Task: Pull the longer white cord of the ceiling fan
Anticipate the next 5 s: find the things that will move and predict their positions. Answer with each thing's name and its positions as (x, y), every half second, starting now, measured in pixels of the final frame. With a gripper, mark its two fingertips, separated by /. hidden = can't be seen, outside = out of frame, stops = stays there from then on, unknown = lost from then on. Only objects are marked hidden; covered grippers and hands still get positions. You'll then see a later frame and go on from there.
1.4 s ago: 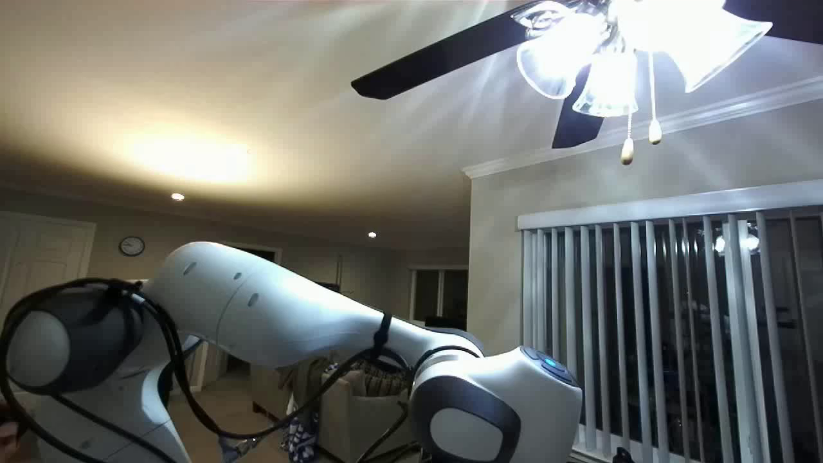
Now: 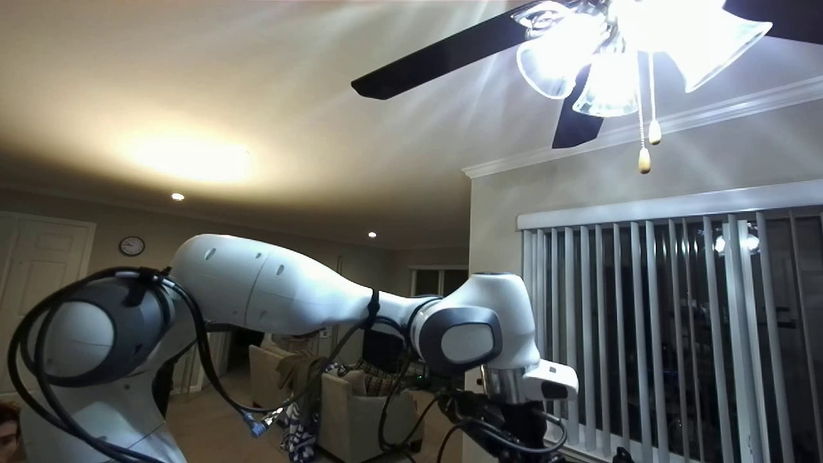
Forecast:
gripper: outside (558, 436)/(513, 428) (559, 407)/(517, 406) (562, 389)/(521, 390) (566, 285)/(534, 296) (619, 246)/(589, 257) (624, 203)/(597, 217) (631, 156)/(607, 172) (638, 146)/(614, 164) (656, 138)/(632, 157) (658, 138)/(633, 157)

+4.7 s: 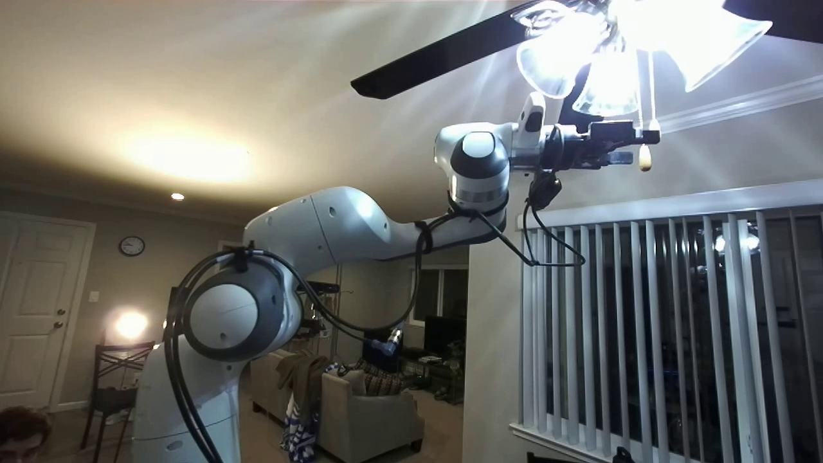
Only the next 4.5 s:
gripper: (658, 138)/(634, 156) (658, 138)/(634, 157) (658, 138)/(634, 157) (665, 138)/(642, 156) (671, 137)/(658, 147) (667, 141)/(665, 143) (669, 147)/(666, 149) (678, 152)/(676, 154) (682, 149)/(668, 158) (697, 162)/(670, 181)

